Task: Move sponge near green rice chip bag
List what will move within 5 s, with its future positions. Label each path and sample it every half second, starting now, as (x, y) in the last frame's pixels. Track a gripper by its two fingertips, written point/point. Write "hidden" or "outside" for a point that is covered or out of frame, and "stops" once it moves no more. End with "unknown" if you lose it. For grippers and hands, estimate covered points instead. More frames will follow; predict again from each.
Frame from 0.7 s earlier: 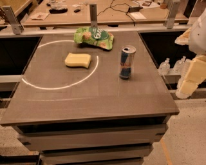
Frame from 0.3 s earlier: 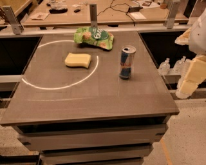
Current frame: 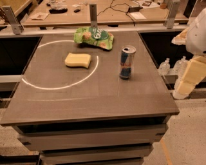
robot gripper: (178, 96)/(173, 41) (158, 100)/(153, 43) (134, 99)/(131, 43) (112, 94)/(113, 42) (98, 86)/(106, 40) (97, 87)/(106, 40) (87, 91)/(102, 46) (73, 96)/(95, 54) (67, 98)/(89, 59) (67, 97)/(87, 61) (67, 87)/(89, 57)

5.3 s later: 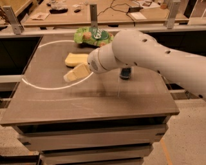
robot gripper: (66, 79)/(90, 53) (65, 79)/(87, 53) (64, 79)/(86, 53) (61, 78)/(82, 55) (60, 74)/(81, 54) (64, 70)/(84, 52) (65, 69)/(85, 53) (63, 70)/(82, 53) (62, 68)/(76, 56) (64, 66)/(72, 57) (67, 61)/(72, 54)

